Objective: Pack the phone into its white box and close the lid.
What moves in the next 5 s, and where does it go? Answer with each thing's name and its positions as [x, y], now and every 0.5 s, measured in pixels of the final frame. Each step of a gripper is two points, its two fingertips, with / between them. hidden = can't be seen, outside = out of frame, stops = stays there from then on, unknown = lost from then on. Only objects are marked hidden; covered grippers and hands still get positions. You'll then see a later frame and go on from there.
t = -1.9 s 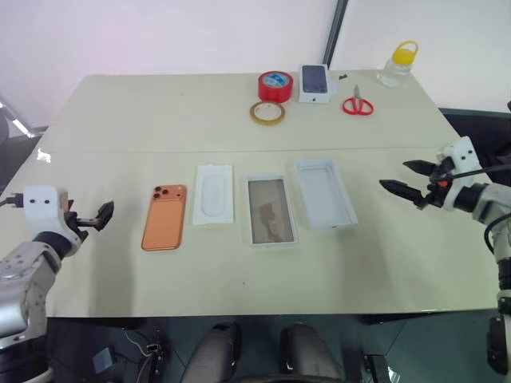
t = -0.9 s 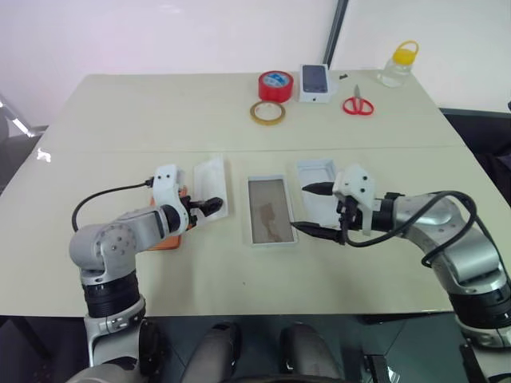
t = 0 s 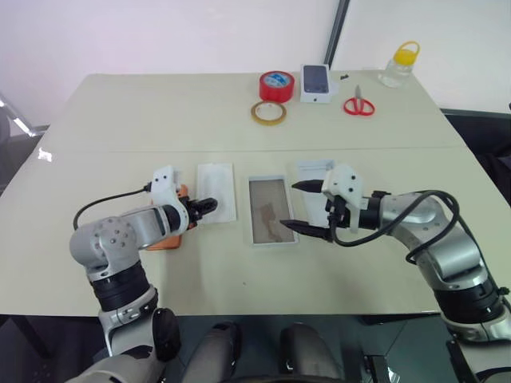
white insert tray: [216, 193] [213, 185] [207, 177] [201, 168] [220, 169] [243, 184] [242, 189] [241, 193] stops
white box base: [271, 211] [267, 208] [262, 205] [257, 202] [246, 197] stops
left gripper: [217, 202]/[209, 208] [206, 199]/[203, 205] [199, 191]/[198, 199] [191, 184]/[192, 192] [208, 184]/[209, 193] [230, 196]/[231, 205] [226, 184]/[217, 193] [222, 172]/[202, 181] [185, 194]/[163, 201] [157, 207]/[136, 219] [168, 209]/[146, 225]
right gripper: [279, 222]/[291, 186] [272, 225]/[285, 193] [262, 230]/[276, 201] [252, 234]/[267, 209] [257, 224]/[267, 198] [271, 216]/[276, 191] [270, 197]/[274, 181] [269, 178]/[272, 170] [248, 193]/[250, 188] [218, 204]/[219, 198] [197, 218]/[198, 212]

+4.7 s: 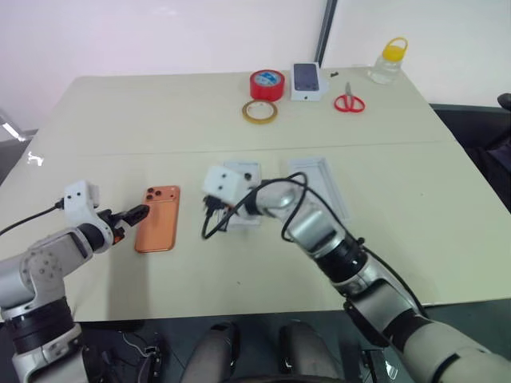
orange phone: [160, 219] [170, 219] [184, 218] [183, 213] [179, 211] [181, 212] [186, 207] [214, 194] [244, 188] [245, 190] [244, 192]
left gripper: [149, 207]/[129, 223] [179, 210]/[156, 226] [190, 212]/[166, 231] [191, 216]/[175, 233] [187, 208]/[172, 226] [183, 211]/[171, 223] [185, 211]/[178, 218] [213, 197]/[206, 204] [244, 188]/[234, 196] [248, 186]/[230, 195] [236, 185]/[217, 192]
right gripper: [204, 204]/[206, 199] [193, 225]/[194, 220] [192, 230]/[194, 224] [192, 229]/[193, 224] [190, 230]/[192, 224] [194, 226]/[196, 221] [210, 209]/[212, 204] [255, 196]/[256, 192] [293, 188]/[295, 185] [295, 188]/[297, 185] [290, 188]/[292, 185]

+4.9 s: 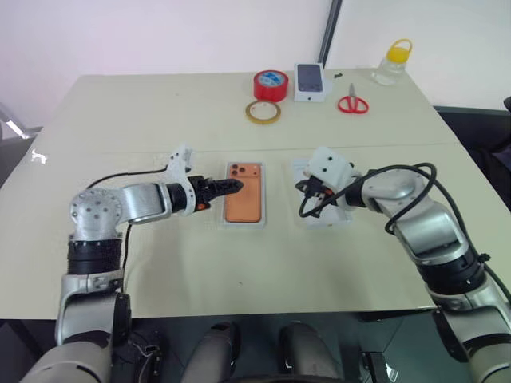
orange phone: [244, 192] [244, 192] [257, 196] [279, 202] [311, 215] [311, 219] [311, 219] [310, 219] [307, 219] [304, 219] [303, 219]
white insert tray: [244, 194] [244, 194] [257, 197] [279, 203] [311, 216] [311, 219] [311, 219] [310, 219] [307, 219] [304, 219] [303, 219]
white box base: [244, 195] [244, 195] [257, 199] [279, 204] [311, 218] [311, 221] [311, 221] [310, 221] [307, 221] stops
white box lid with orange phone picture: [320, 192] [320, 192] [325, 193] [332, 194] [351, 193] [353, 193] [350, 194] [339, 195] [315, 199] [292, 203] [287, 211]
left gripper: [244, 184]/[221, 191] [206, 188]/[199, 192] [225, 193]/[221, 197] [258, 203]/[255, 206] [288, 216]/[285, 219] [287, 220]/[285, 223] [277, 213]/[274, 215] [270, 202]/[267, 205] [270, 197]/[267, 200] [270, 193]/[267, 196] [281, 192]/[278, 195]
right gripper: [295, 187]/[296, 184] [273, 193]/[274, 190] [274, 197]/[275, 193] [290, 202]/[291, 198] [322, 214]/[323, 210] [328, 213]/[329, 209] [338, 209]/[348, 197] [323, 206]/[334, 201] [302, 198]/[311, 198] [280, 190]/[287, 194] [317, 177]/[321, 180]

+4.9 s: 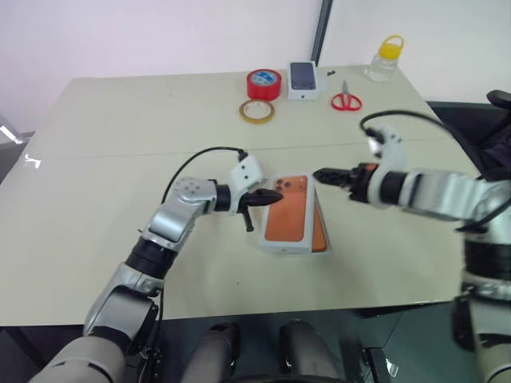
white box lid with orange phone picture: [288, 212] [283, 208] [288, 210] [309, 213] [315, 217] stops
left gripper: [283, 195]/[281, 199] [270, 176]/[267, 180] [268, 200]/[266, 203] [283, 210]/[281, 213] [289, 213]/[287, 215] [288, 214]/[286, 217] [287, 216]/[285, 219] [287, 223]/[285, 226] [288, 222]/[286, 225] [288, 219]/[286, 222] [288, 217]/[285, 219]
right gripper: [313, 174]/[317, 179] [335, 191]/[336, 187] [318, 201]/[320, 196] [327, 203]/[329, 199] [333, 207]/[335, 202] [333, 210]/[335, 205] [333, 213]/[335, 209] [334, 217]/[335, 212] [335, 215]/[337, 210] stops

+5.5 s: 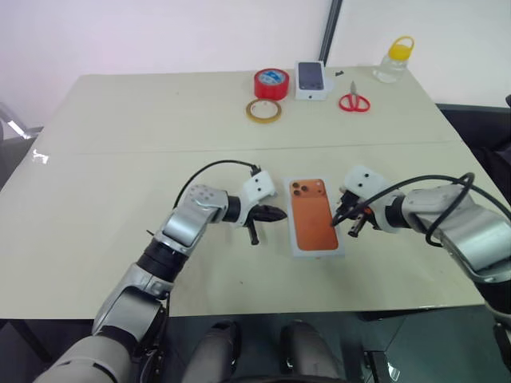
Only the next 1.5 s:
left gripper: [287, 215]/[285, 217] [254, 196]/[251, 200] [215, 179]/[212, 183] [166, 174]/[164, 178]
right gripper: [336, 212]/[338, 207] [343, 196]/[345, 192] [350, 177]/[352, 173] [354, 164]/[357, 160]

